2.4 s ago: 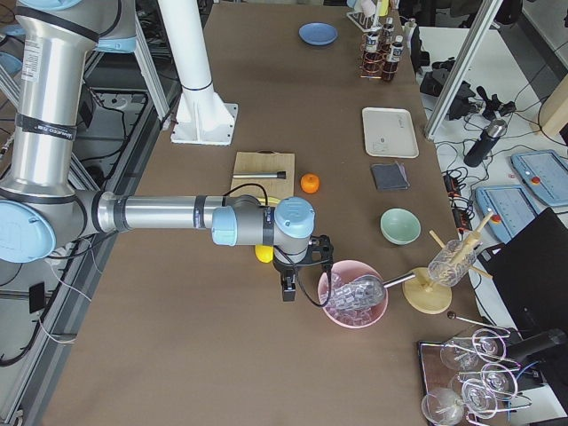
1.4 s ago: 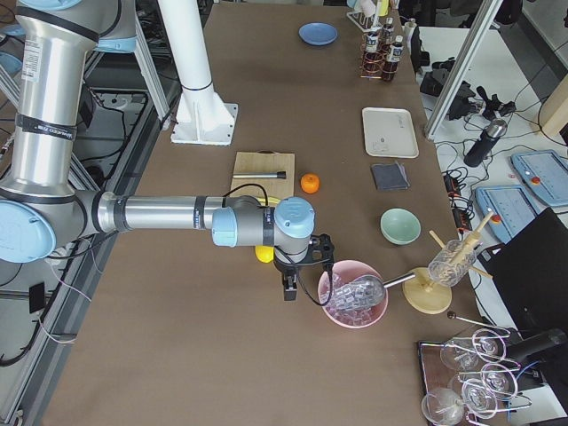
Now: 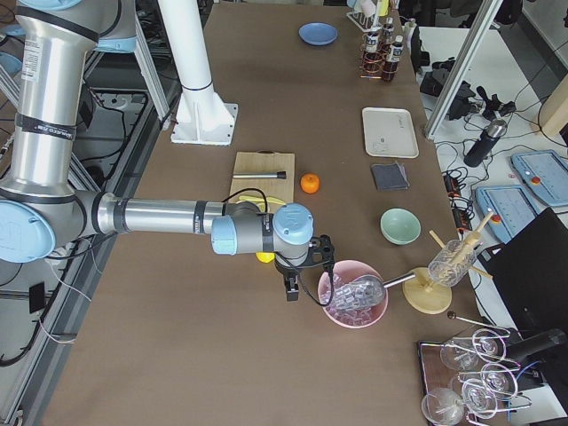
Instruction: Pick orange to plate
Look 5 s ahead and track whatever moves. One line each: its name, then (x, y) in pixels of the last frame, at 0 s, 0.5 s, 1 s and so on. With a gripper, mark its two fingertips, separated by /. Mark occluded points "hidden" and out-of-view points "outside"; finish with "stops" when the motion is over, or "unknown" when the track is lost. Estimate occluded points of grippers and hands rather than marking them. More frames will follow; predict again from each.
blue plate: (318, 34) (318, 34) (318, 34) (318, 34) (318, 34) (318, 34) (319, 34) (323, 36) (327, 38) (327, 52) (319, 75)
robot's left gripper: outside outside outside/(309, 6) (314, 6)/(313, 13) (316, 12)/(315, 19) (315, 19)/(314, 26) (313, 23)/(313, 29) (313, 26)/(312, 29) (320, 27)/(320, 27) (323, 37)/(323, 37) (309, 71)/(310, 71)
robot's right gripper: (286, 264)/(290, 294) (286, 267)/(291, 296) (285, 270)/(290, 299) (284, 270)/(290, 299) (283, 269)/(289, 298) (283, 270)/(290, 299) (284, 269)/(290, 298) (284, 267)/(291, 296) (290, 261)/(297, 289) (319, 216)/(325, 241) (322, 173)/(326, 194)

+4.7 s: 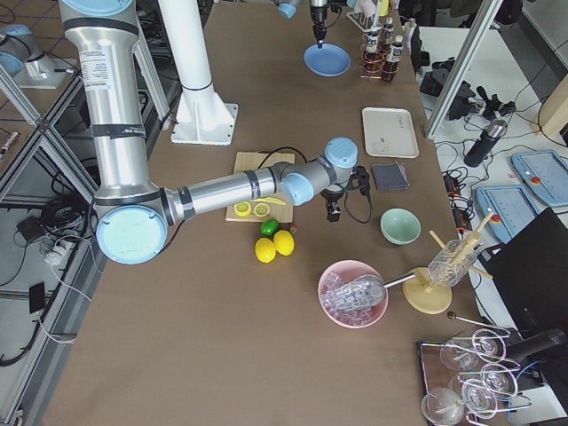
blue plate: (327, 59) (315, 86) (303, 111) (298, 119) (295, 123) stops
orange: (310, 183) (310, 183) (310, 183) (310, 183) (310, 183) (310, 183) (305, 168) (299, 148) (293, 127) (292, 124) hidden
robot's left gripper: (317, 49)/(318, 50) (304, 83)/(305, 83) (295, 99)/(295, 99) (290, 106)/(290, 107) (288, 110)/(288, 111) (286, 108)/(289, 112) (287, 105)/(292, 111) (292, 100)/(297, 106) (305, 83)/(309, 88) (307, 79)/(310, 85) (307, 78)/(311, 84)
robot's right gripper: (324, 193)/(329, 217) (318, 165)/(322, 186) (310, 163)/(314, 182) (309, 165)/(312, 184) (307, 170)/(310, 188) (305, 174)/(308, 192) (306, 175)/(308, 189) (306, 141)/(307, 155) (289, 116)/(289, 129) stops

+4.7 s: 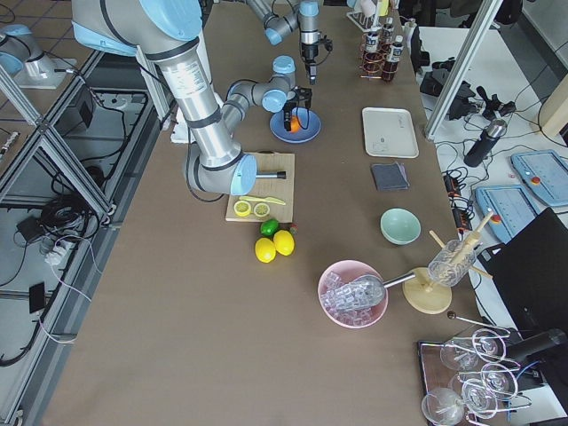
robot's left gripper: (307, 79)/(310, 85) (308, 77)/(311, 83) (315, 58)/(317, 62) (319, 29)/(318, 34) (311, 11)/(308, 16) outside/(306, 3) outside stops
robot's right gripper: (289, 118)/(289, 130) (290, 115)/(289, 130) (301, 117)/(301, 134) (312, 158)/(314, 178) (302, 215)/(308, 238) (291, 250)/(297, 276) (285, 265)/(290, 293) (284, 271)/(288, 300) stops

